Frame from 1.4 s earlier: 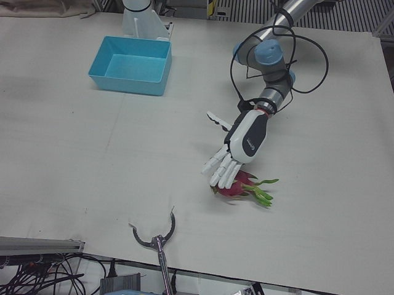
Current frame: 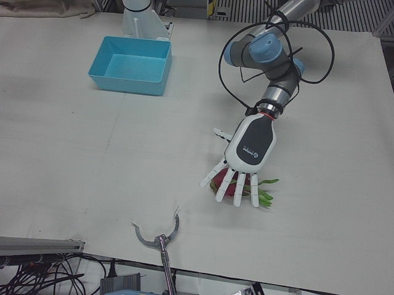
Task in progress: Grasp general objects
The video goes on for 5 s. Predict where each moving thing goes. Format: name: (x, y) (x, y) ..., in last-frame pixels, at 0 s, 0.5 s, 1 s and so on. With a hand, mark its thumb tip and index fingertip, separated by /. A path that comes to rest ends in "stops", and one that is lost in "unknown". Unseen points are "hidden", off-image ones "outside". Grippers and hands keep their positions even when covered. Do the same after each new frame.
pink dragon fruit: (238, 185) (238, 186) (238, 187) (238, 186) (238, 186) (238, 186) (239, 186) (239, 186) (233, 171) (224, 149) (214, 126)
five-fingered robot hand: (214, 130)/(201, 185) (214, 139)/(202, 191) (214, 145)/(202, 195) (213, 145)/(201, 196) (213, 146)/(199, 197) (213, 149)/(200, 198) (214, 154)/(206, 200) (216, 158)/(212, 202) (210, 147)/(208, 187) (200, 127)/(197, 164) (190, 107)/(187, 141)

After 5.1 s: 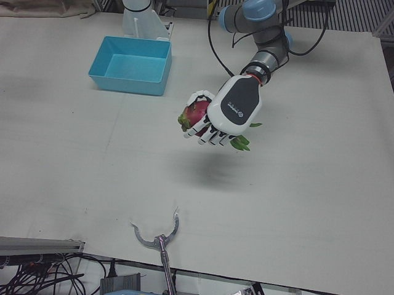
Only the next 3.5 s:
pink dragon fruit: (212, 122) (170, 83) (140, 52) (127, 36) (126, 31) (127, 29) (138, 48) (148, 66)
five-fingered robot hand: (188, 103)/(185, 136) (157, 62)/(141, 89) (131, 32)/(115, 52) (119, 16)/(103, 33) (118, 12)/(103, 27) (119, 7)/(102, 22) (128, 5)/(93, 30) (137, 2)/(86, 37)

